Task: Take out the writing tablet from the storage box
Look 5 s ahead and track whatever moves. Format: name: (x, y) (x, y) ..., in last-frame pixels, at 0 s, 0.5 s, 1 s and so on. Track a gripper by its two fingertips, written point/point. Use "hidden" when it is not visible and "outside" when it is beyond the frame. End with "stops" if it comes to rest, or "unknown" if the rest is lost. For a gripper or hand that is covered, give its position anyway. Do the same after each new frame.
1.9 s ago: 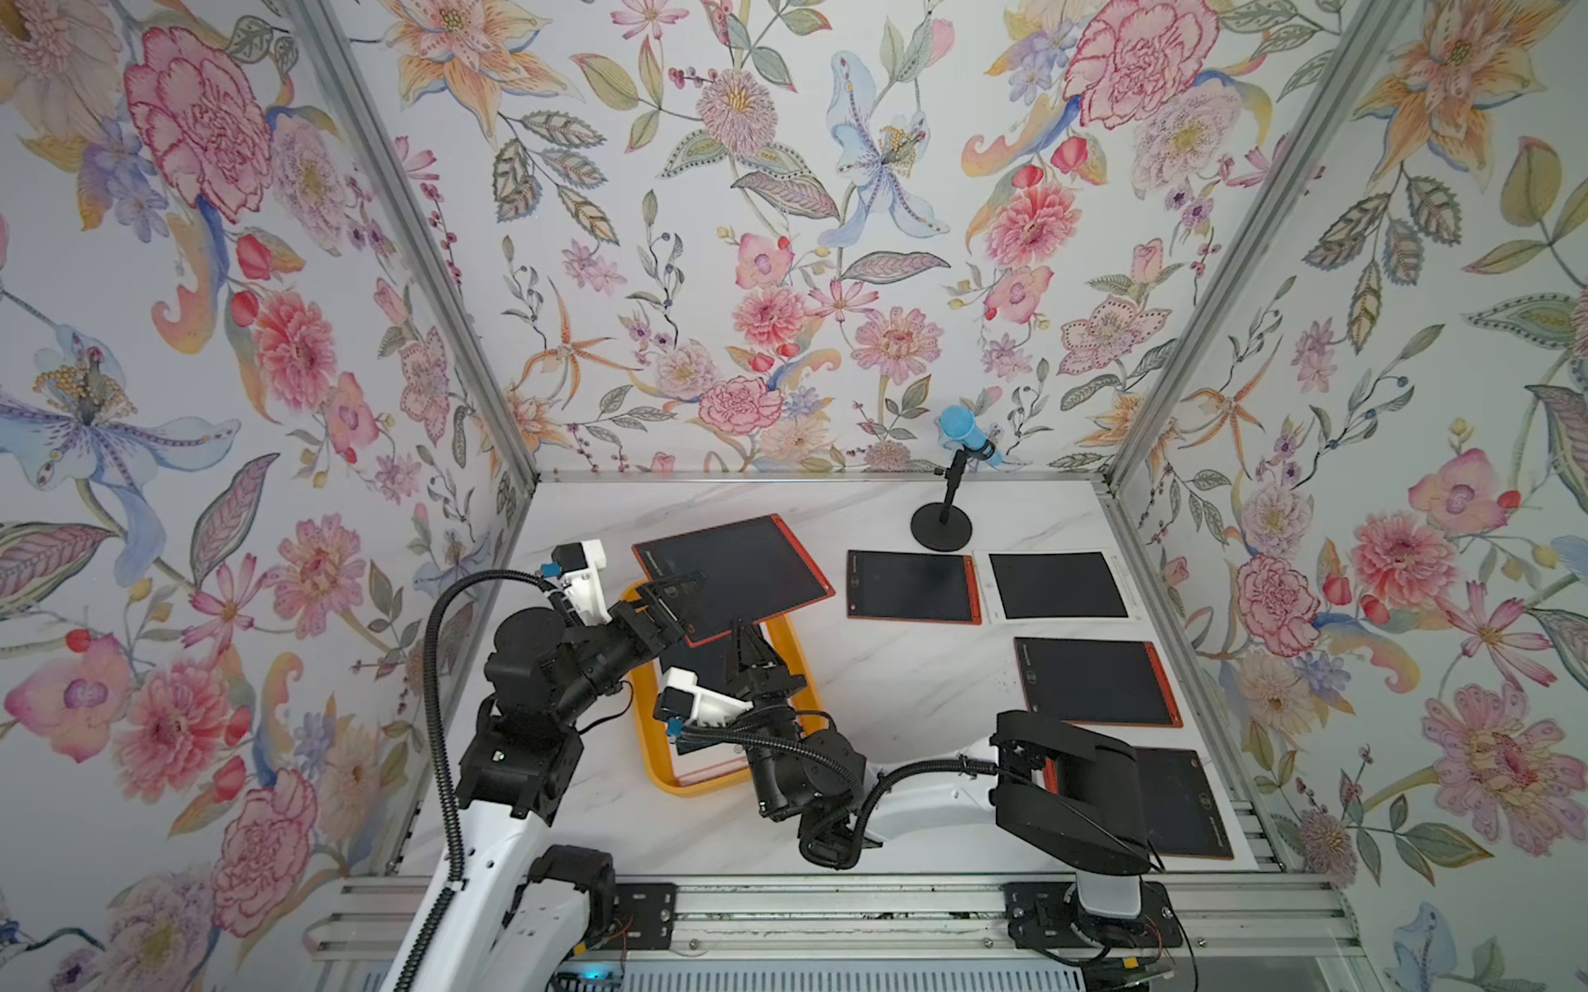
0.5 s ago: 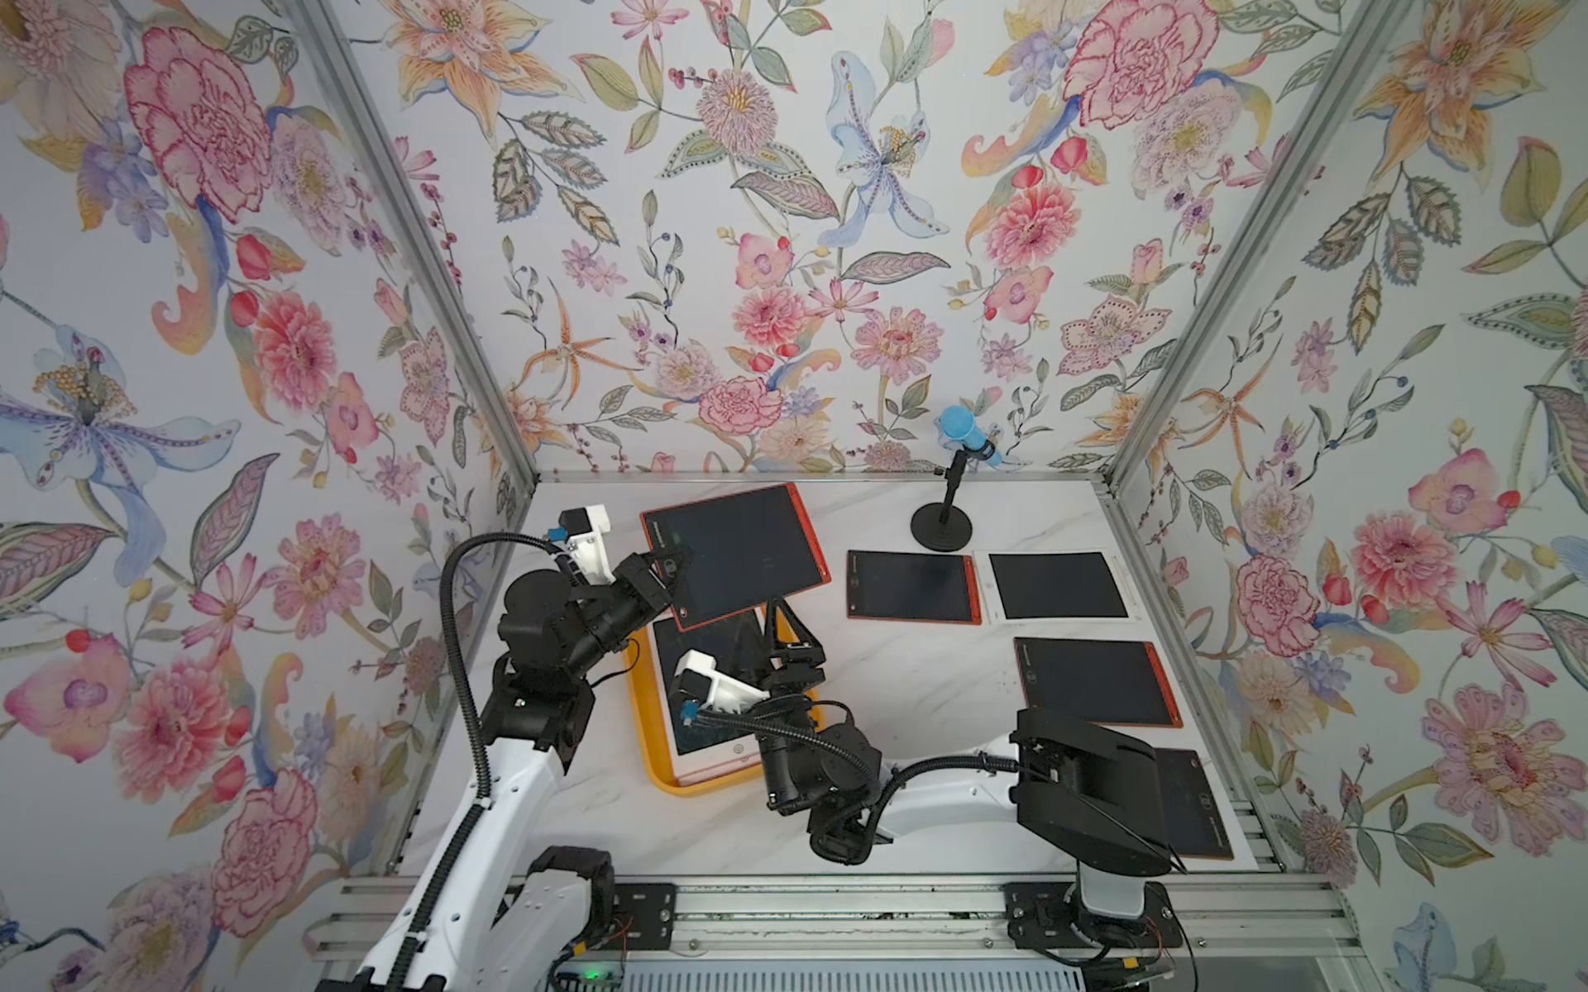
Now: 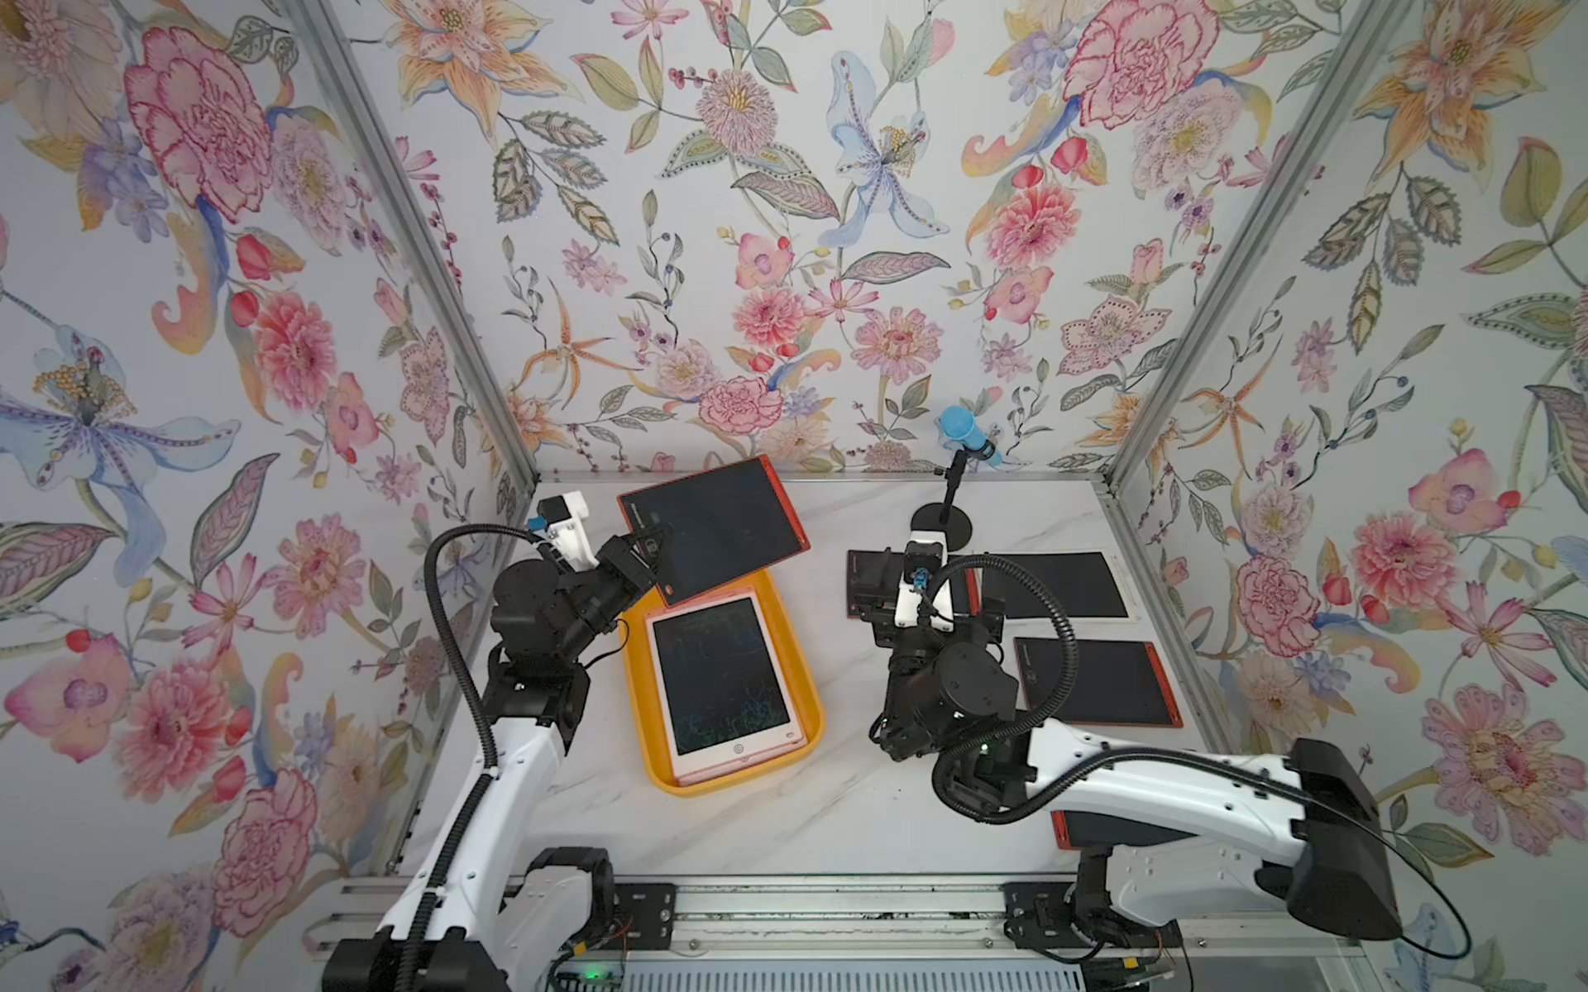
red-framed writing tablet: (712, 528) (713, 541) (717, 558) (720, 566) (722, 568) (721, 568) (752, 584) (806, 612) (860, 639) (902, 647) (926, 651)
left gripper: (660, 541)/(663, 556) (663, 549)/(666, 564) (665, 565)/(667, 580) (666, 574)/(668, 588) (667, 575)/(670, 590) (666, 575)/(669, 590) (700, 586)/(701, 601) (759, 604)/(758, 619) (817, 621)/(815, 636) (858, 630)/(855, 644) (883, 630)/(881, 643)
right gripper: (891, 556)/(960, 568) (949, 576)/(973, 556) (930, 600)/(958, 580) (936, 588)/(966, 583) (938, 580)/(968, 575) (939, 576)/(969, 571) (962, 576)/(989, 565) (998, 581)/(1020, 559) (1035, 587)/(1051, 554) (1046, 618)/(1067, 582) (1039, 630)/(1063, 595)

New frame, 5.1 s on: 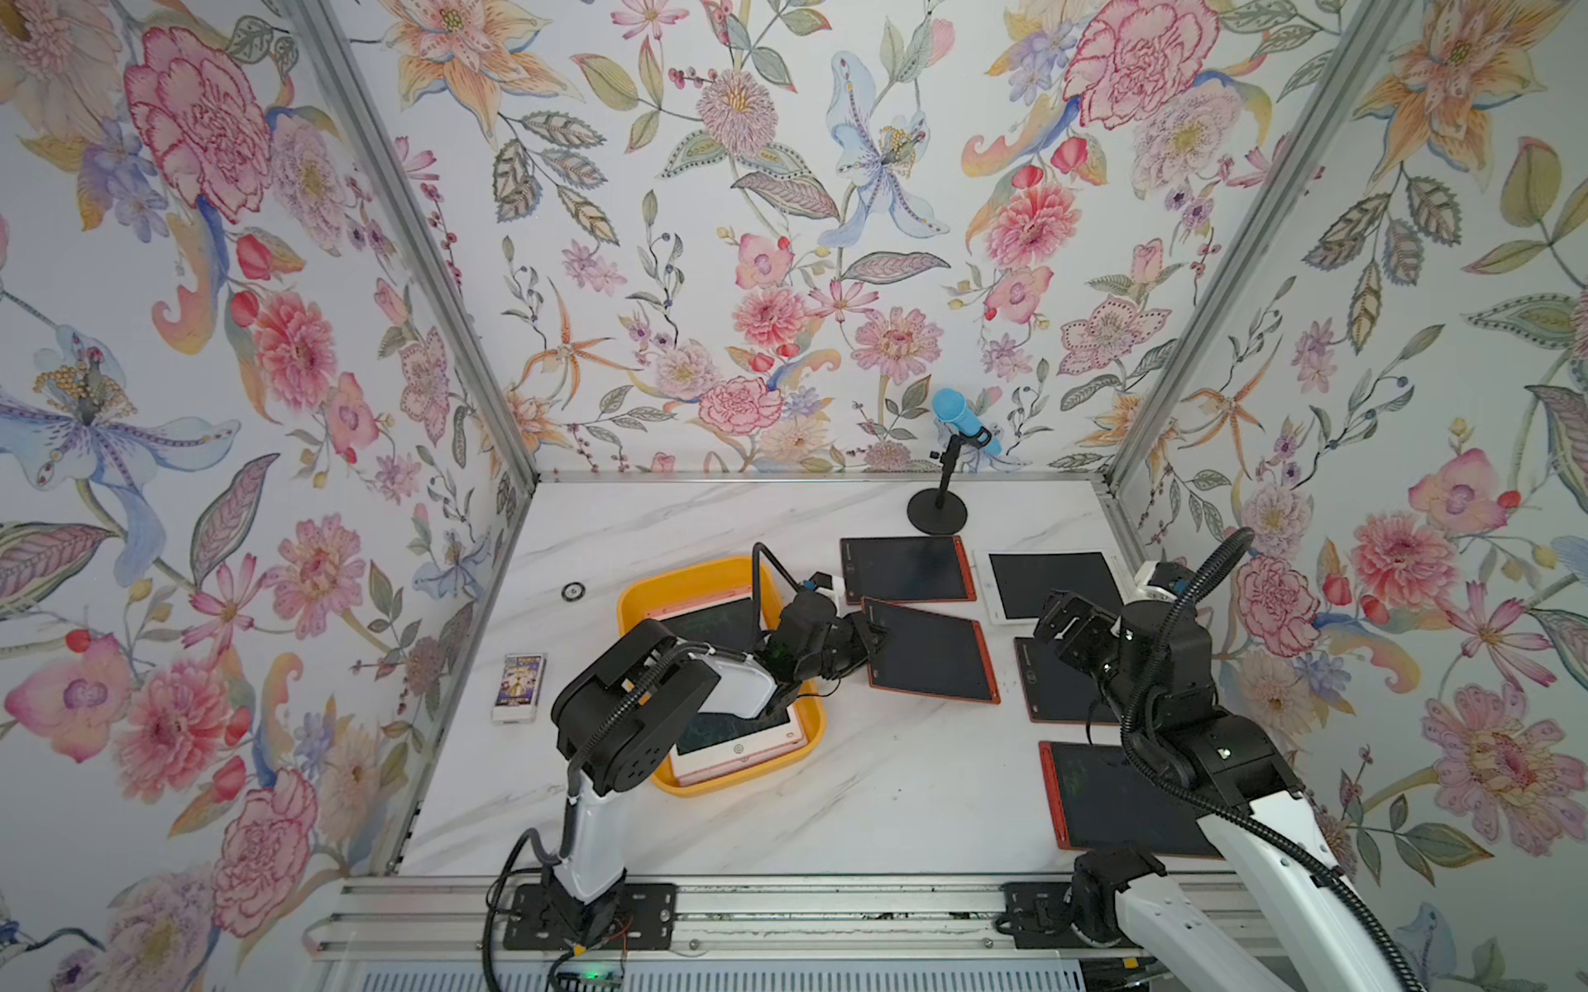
left gripper: (888, 630)/(886, 642) (885, 633)/(883, 645) (883, 635)/(881, 647) (884, 634)/(882, 646) (885, 632)/(882, 645) (880, 628)/(878, 645) (877, 619)/(875, 646) (863, 597)/(864, 627) (849, 576)/(853, 608) (780, 599)/(780, 634) (713, 630)/(709, 668)
right gripper: (1037, 632)/(1062, 598) (1041, 636)/(1064, 602) (1044, 639)/(1066, 604) (1047, 644)/(1067, 609) (1050, 650)/(1066, 615) (1050, 650)/(1064, 616) (1048, 650)/(1063, 617) (1030, 649)/(1047, 615) (1012, 648)/(1031, 613) (912, 647)/(922, 610) (803, 666)/(800, 625)

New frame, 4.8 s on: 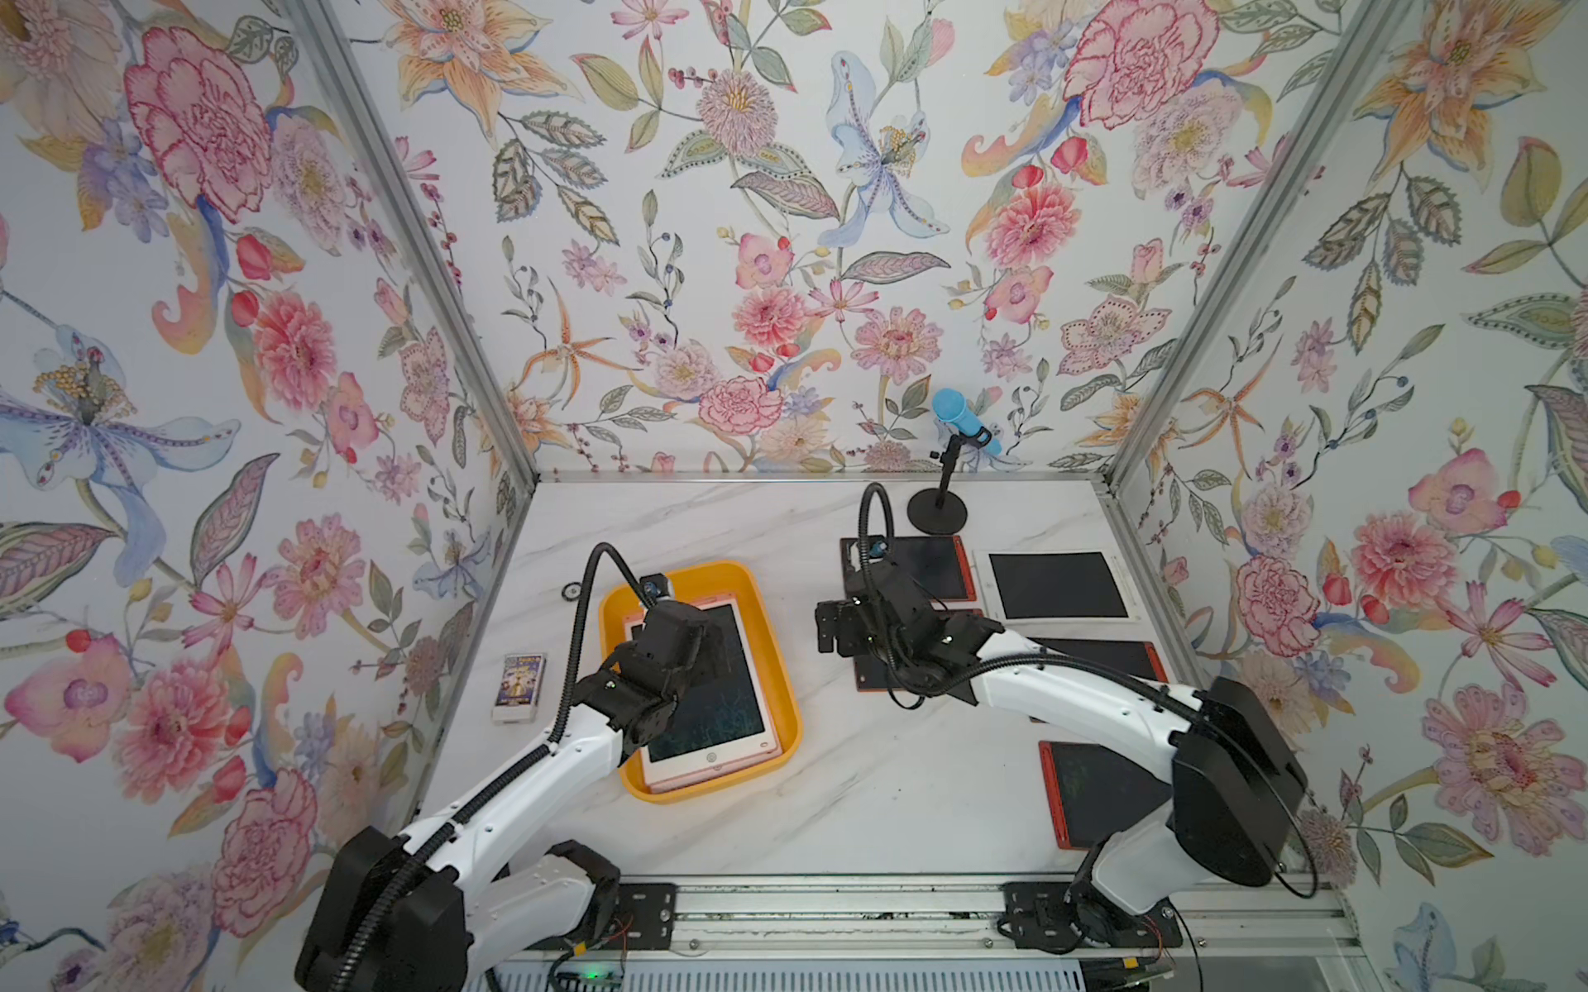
yellow storage box: (700, 680) (700, 680) (700, 680) (700, 682) (700, 682) (702, 680) (706, 673) (709, 668) (708, 667) (716, 647) (727, 622)
pink and white writing tablet: (700, 689) (700, 689) (700, 689) (702, 692) (702, 691) (707, 686) (717, 676) (723, 659) (723, 653) (718, 630) (712, 602)
pink and white writing tablet: (702, 697) (702, 697) (702, 697) (705, 699) (705, 699) (706, 696) (711, 689) (712, 683) (710, 682) (718, 661) (728, 635)
left gripper: (717, 630)/(712, 667) (707, 630)/(705, 670) (705, 635)/(700, 680) (702, 629)/(695, 679) (700, 623)/(693, 673) (695, 621)/(686, 668) (689, 631)/(677, 671) (703, 619)/(689, 650) (709, 635)/(694, 661) (703, 625)/(690, 648) (695, 605)/(685, 626)
right gripper: (819, 647)/(819, 608) (779, 694)/(772, 652) (769, 707)/(757, 665) (767, 707)/(754, 662) (767, 707)/(754, 662) (769, 706)/(756, 661) (773, 702)/(761, 658) (774, 700)/(762, 655) (776, 697)/(764, 653) (782, 679)/(774, 636) (789, 656)/(787, 616)

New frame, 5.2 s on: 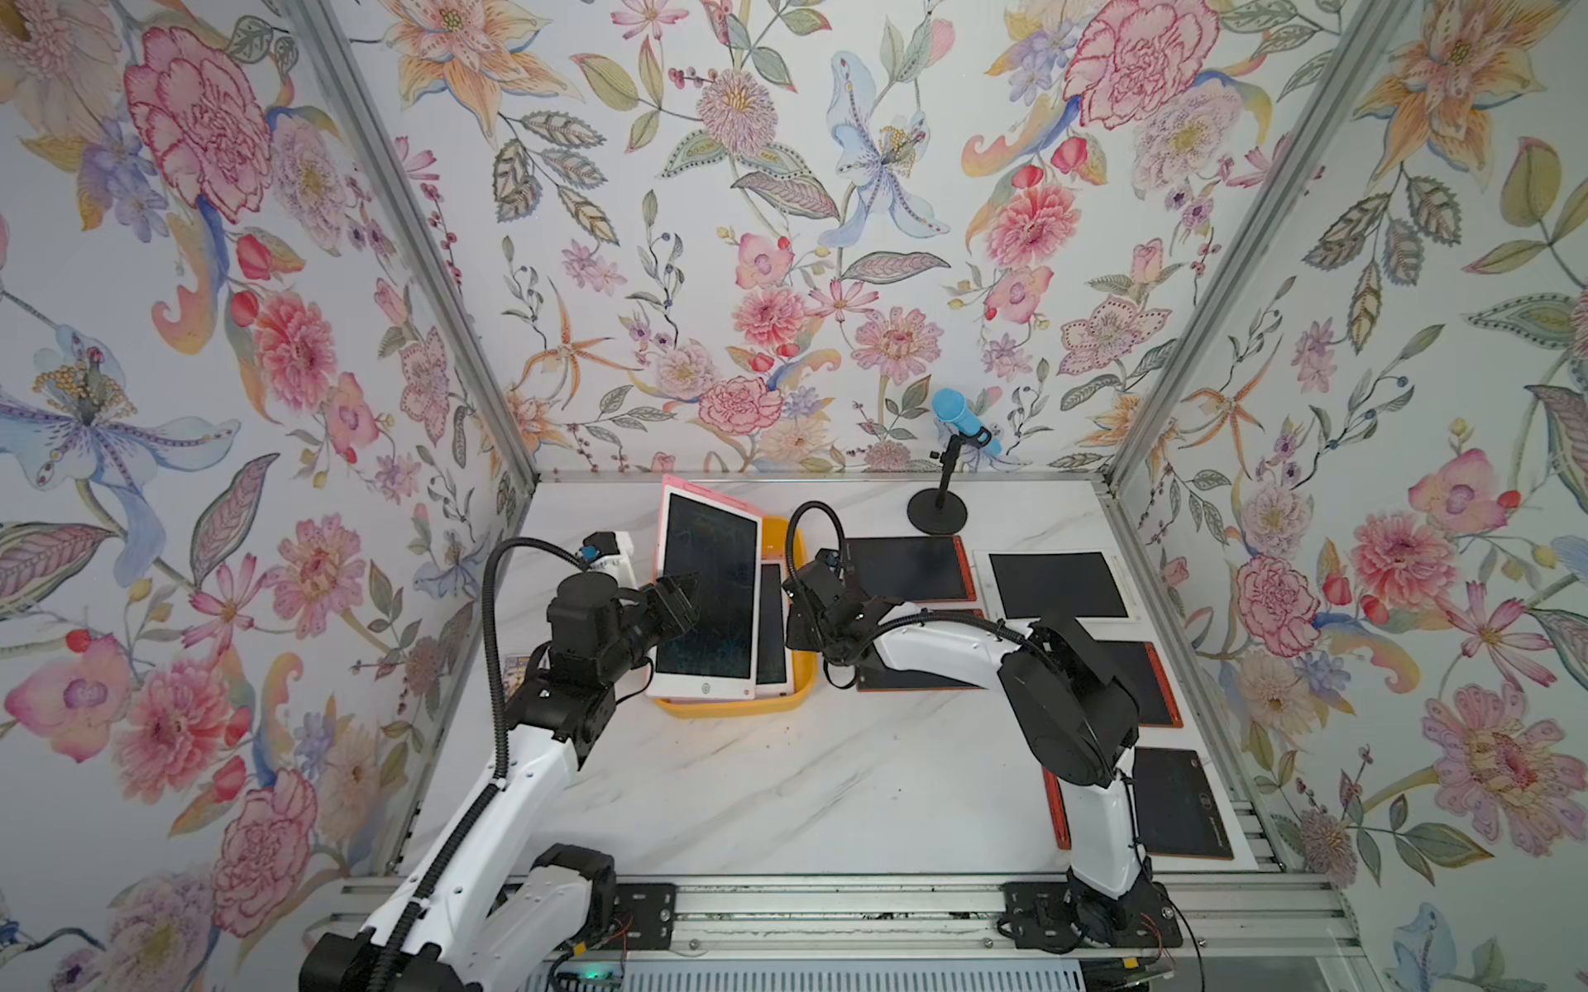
pink and white writing tablet: (710, 590) (697, 583) (697, 558) (697, 548) (706, 545) (714, 542) (726, 533) (740, 527) (764, 535) (826, 554) (888, 574)
left gripper: (692, 598)/(682, 618) (675, 578)/(667, 595) (667, 548)/(658, 565) (663, 538)/(655, 560) (687, 551)/(680, 575) (712, 563)/(705, 589) (726, 559)/(718, 588) (733, 550)/(725, 579) (744, 547)/(734, 574) (769, 543)/(759, 567) (794, 539)/(784, 559)
right gripper: (791, 647)/(791, 608) (794, 640)/(797, 600) (752, 662)/(754, 635) (700, 672)/(747, 662) (733, 647)/(756, 629) (766, 622)/(765, 596) (783, 613)/(773, 584) (792, 616)/(782, 588) (816, 622)/(805, 593) (888, 622)/(875, 595) (961, 622)/(944, 597)

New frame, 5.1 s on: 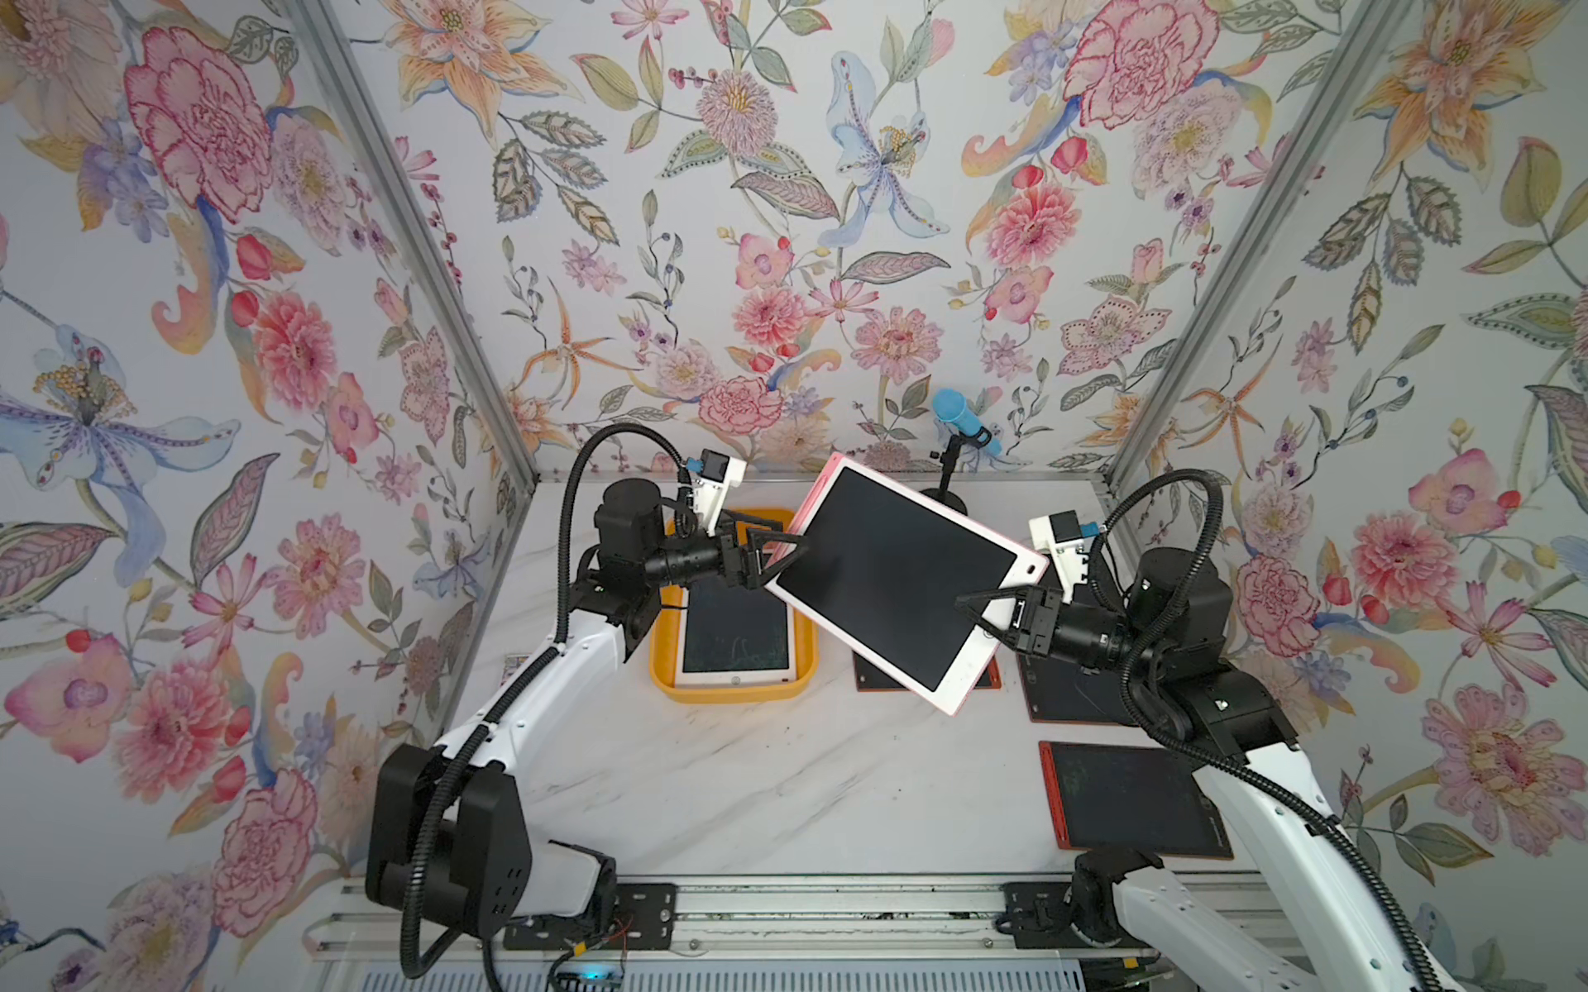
pink and white writing tablet: (901, 578) (902, 571) (904, 564) (903, 565) (887, 601) (872, 638) (880, 748) (883, 770) (902, 780) (922, 788) (933, 787)
left gripper: (799, 538)/(789, 558) (800, 535)/(788, 554) (801, 531)/(787, 549) (800, 537)/(785, 554) (790, 578)/(777, 598) (781, 619)/(768, 641) (807, 733)/(796, 759) (810, 773)/(808, 800) (824, 791)/(822, 815) (838, 798)/(836, 820) (845, 797)/(845, 817)
right gripper: (975, 622)/(958, 598) (982, 610)/(964, 587) (989, 598)/(970, 576) (1002, 587)/(981, 566) (1036, 584)/(1012, 554) (1070, 581)/(1043, 543) (1057, 612)/(1036, 570) (1046, 630)/(1032, 592) (1041, 639)/(1029, 602) stops

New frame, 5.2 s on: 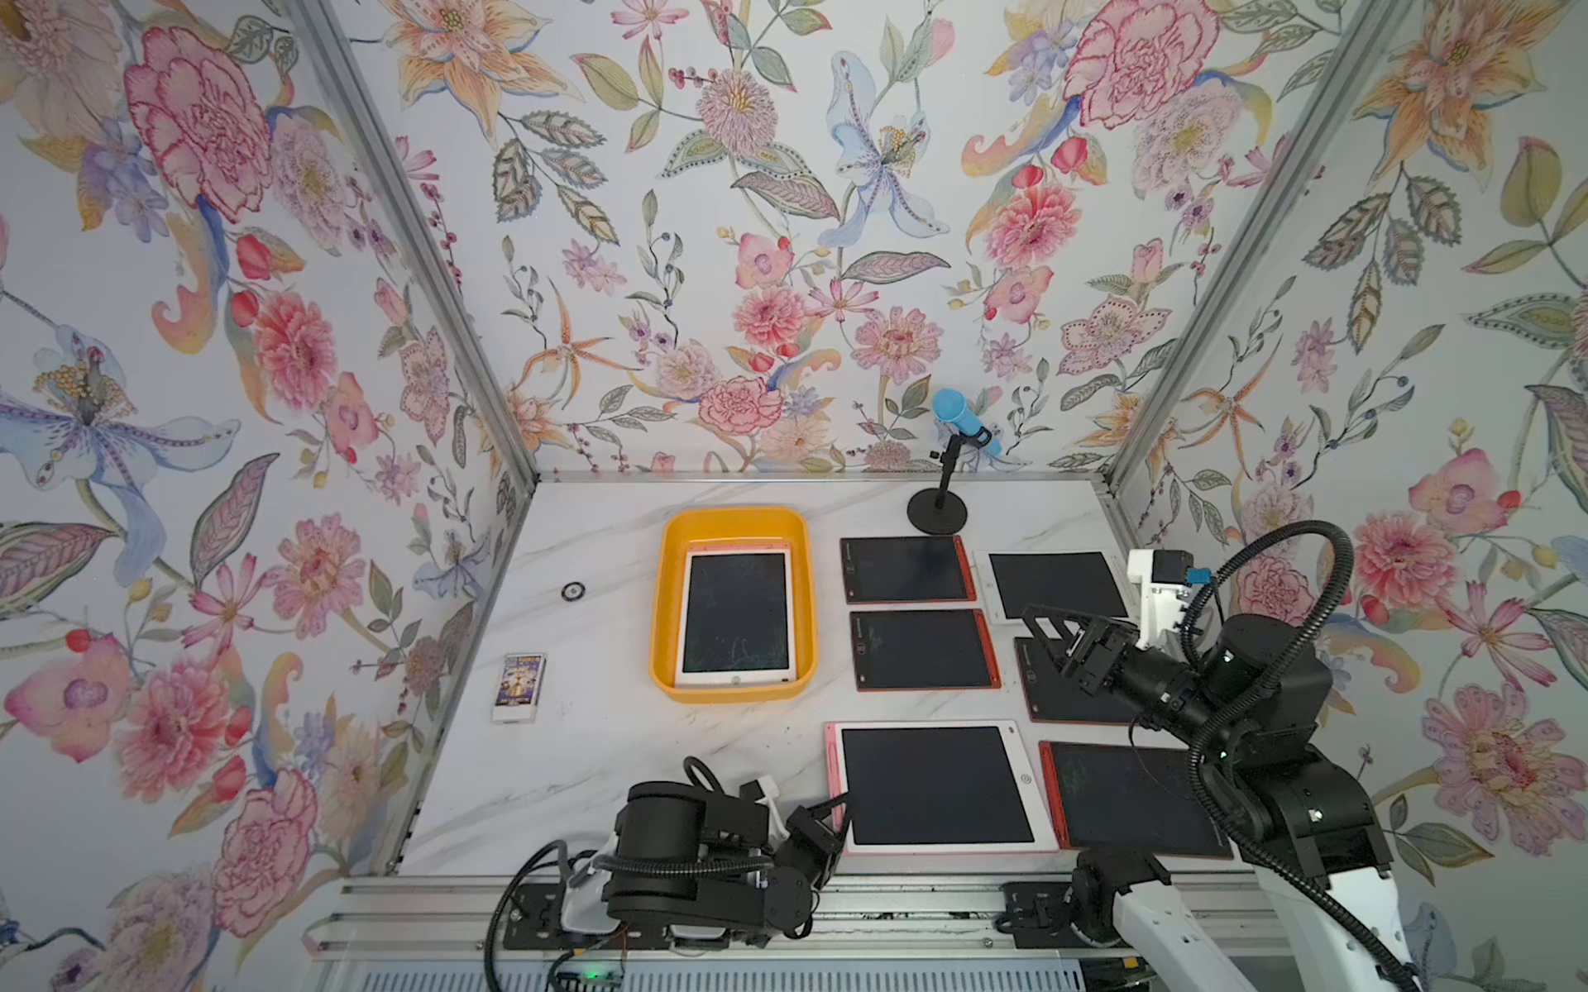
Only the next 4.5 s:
left gripper: (849, 796)/(849, 816) (842, 781)/(841, 803) (849, 776)/(846, 801) (846, 776)/(846, 804) (839, 761)/(846, 801) (775, 694)/(788, 736) (751, 652)/(762, 696) (747, 622)/(750, 668) (743, 592)/(739, 641) (747, 573)/(730, 632)
right gripper: (1035, 642)/(1022, 608) (1030, 644)/(1017, 607) (1027, 640)/(1017, 603) (1030, 642)/(1020, 603) (1030, 640)/(1020, 600) (991, 638)/(973, 596) (935, 641)/(919, 599) (871, 646)/(862, 604) (807, 652)/(804, 609) (799, 654)/(795, 610)

